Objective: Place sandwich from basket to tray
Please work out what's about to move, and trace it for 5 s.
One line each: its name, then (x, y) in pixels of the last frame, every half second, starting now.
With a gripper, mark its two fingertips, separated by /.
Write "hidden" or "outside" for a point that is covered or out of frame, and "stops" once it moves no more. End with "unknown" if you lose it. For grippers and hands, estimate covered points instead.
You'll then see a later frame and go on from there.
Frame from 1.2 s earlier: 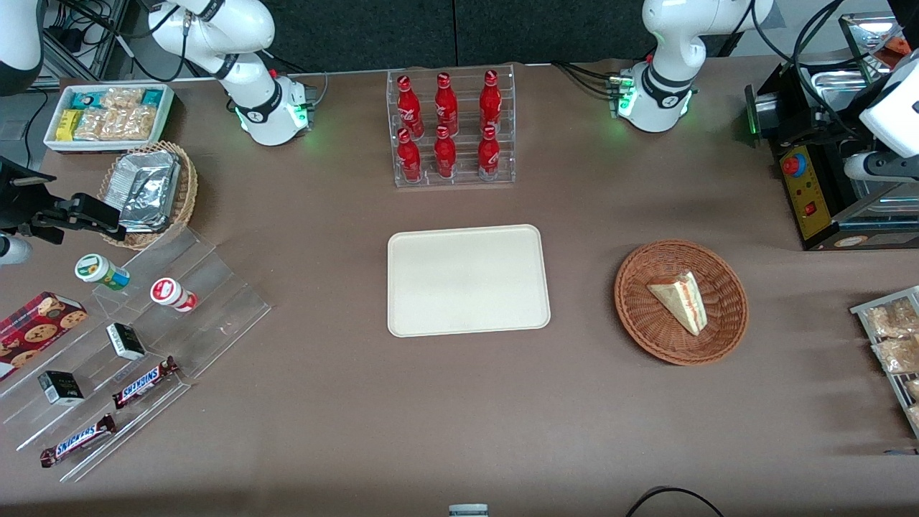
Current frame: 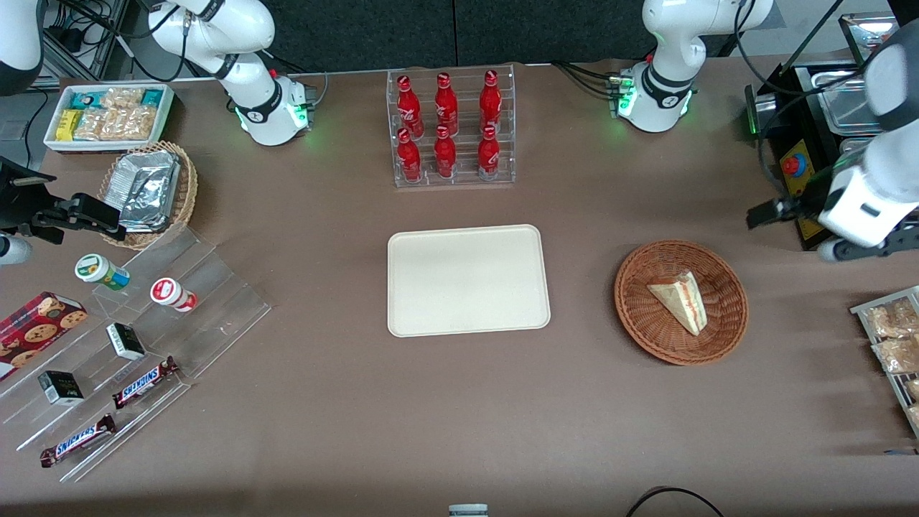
triangular sandwich: (682, 300) (682, 300) (682, 300) (682, 300) (682, 300) (682, 301) (685, 301) (684, 292) (611, 276) (544, 276) (512, 277)
gripper: (751, 223)/(801, 213) (705, 269)/(741, 245) (681, 281)/(712, 257) (674, 291)/(705, 269) (669, 295)/(699, 274) (667, 297)/(691, 279) (676, 296)/(685, 290) (685, 276)/(690, 273) (601, 246)/(608, 245) (535, 246)/(542, 245) (507, 251)/(513, 250)

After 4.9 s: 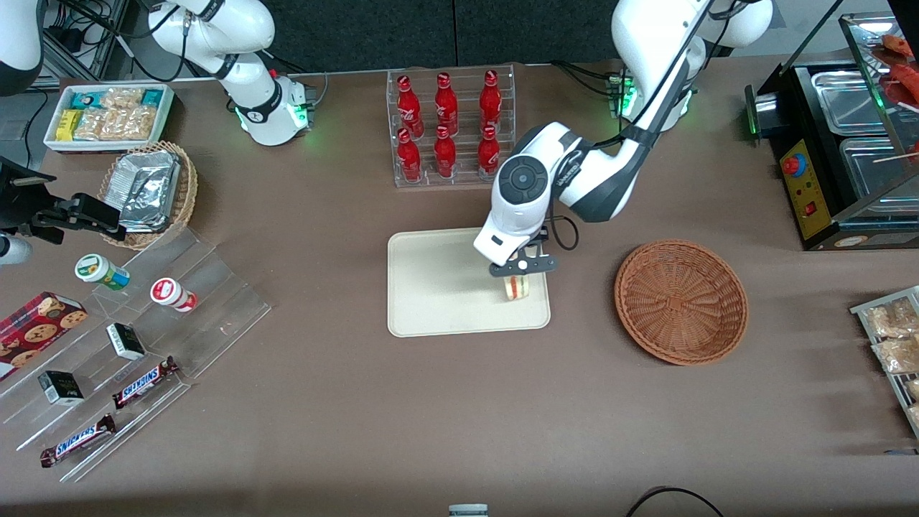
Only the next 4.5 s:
triangular sandwich: (515, 277) (493, 277) (478, 274) stops
gripper: (510, 250)/(516, 250) (488, 253)/(494, 253) (471, 248)/(477, 248) (465, 254)/(480, 253) (455, 253)/(493, 250) (483, 246)/(526, 236) (567, 240)/(612, 221) (644, 222)/(693, 203) (698, 195)/(752, 183) (745, 169)/(801, 163)

